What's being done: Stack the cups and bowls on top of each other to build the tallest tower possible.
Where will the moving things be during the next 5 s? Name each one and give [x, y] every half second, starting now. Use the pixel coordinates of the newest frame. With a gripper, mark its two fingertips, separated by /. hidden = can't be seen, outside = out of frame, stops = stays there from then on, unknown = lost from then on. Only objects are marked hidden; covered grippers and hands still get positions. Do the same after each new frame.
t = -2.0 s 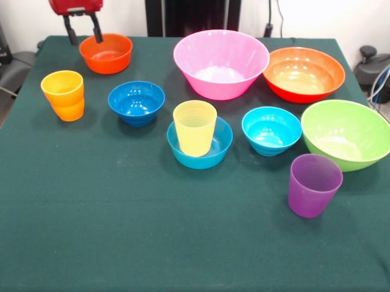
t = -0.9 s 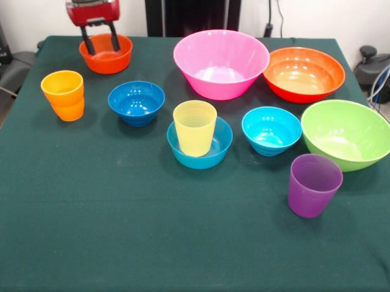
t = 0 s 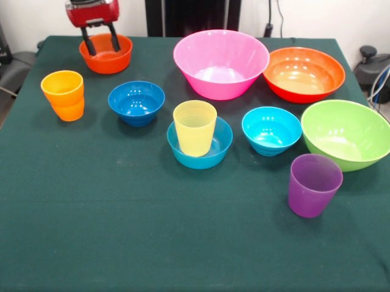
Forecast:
small orange bowl: [106, 54] [106, 54] [106, 54] [106, 54] [106, 54] [106, 54] [106, 54] [108, 53] [124, 52] [126, 52] [128, 53]
gripper: [116, 50]/[98, 53] [103, 47]/[84, 48] [105, 50]/[86, 52] [111, 55]/[93, 58] [108, 56]/[89, 58] [103, 55]/[85, 56] [105, 56]/[86, 58] [113, 64]/[95, 66] [111, 68]/[109, 68] stops

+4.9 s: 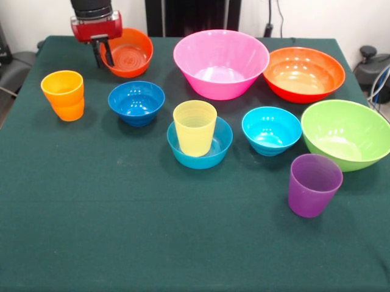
small orange bowl: [127, 52] [133, 54] [128, 30] [125, 22] [145, 21] [163, 23] [166, 24] [169, 27] [181, 36] [194, 38] [197, 35]
gripper: [111, 67]/[110, 67] [115, 59]/[115, 59] [106, 33]/[106, 33] [101, 25]/[101, 25] [119, 27]/[119, 27] [142, 29]/[142, 29] [141, 31]/[141, 31] [144, 35]/[144, 35] [159, 45]/[159, 45] [169, 47]/[169, 47] [172, 45]/[172, 45]

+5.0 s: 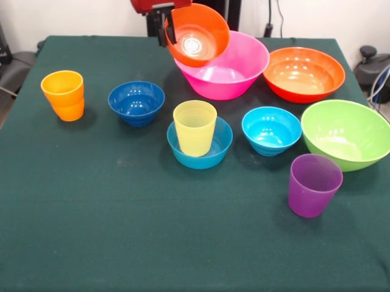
small orange bowl: [197, 35] [207, 38] [210, 49] [208, 61] [213, 70] [214, 73] [211, 71] [206, 70] [203, 73] [207, 77] [211, 82]
gripper: [172, 45]/[172, 45] [180, 48]/[180, 48] [181, 59]/[181, 59] [178, 72]/[178, 72] [186, 81]/[186, 81] [186, 83]/[186, 83] [184, 82]/[184, 82] [177, 79]/[177, 79] [173, 82]/[173, 82] [177, 86]/[177, 86] [182, 91]/[182, 91]

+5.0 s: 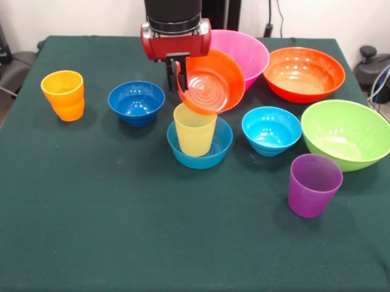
small orange bowl: [211, 82] [208, 82] [207, 82] [205, 80] [202, 66] [206, 64] [213, 75] [214, 85] [212, 87] [209, 93] [206, 105]
gripper: [181, 92]/[181, 92] [179, 91]/[179, 91] [178, 91]/[178, 91] [175, 82]/[175, 82] [170, 69]/[170, 69] [176, 73]/[176, 73] [182, 86]/[182, 86] [182, 92]/[182, 92] [180, 94]/[180, 94] [175, 101]/[175, 101] [175, 114]/[175, 114]

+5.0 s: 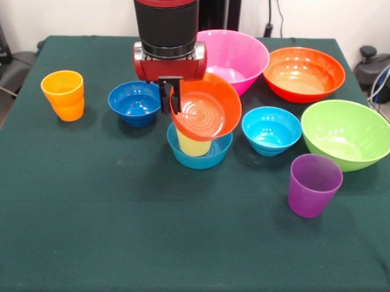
small orange bowl: [206, 106] [208, 107] [208, 107] [204, 103] [198, 94] [196, 89] [199, 85] [201, 82] [196, 82] [194, 82] [198, 84]
gripper: [175, 113]/[175, 113] [178, 114]/[178, 114] [177, 113]/[177, 113] [169, 106]/[169, 106] [161, 96]/[161, 96] [159, 93]/[159, 93] [167, 88]/[167, 88] [170, 87]/[170, 87] [163, 86]/[163, 86] [161, 86]/[161, 86] [166, 88]/[166, 88]

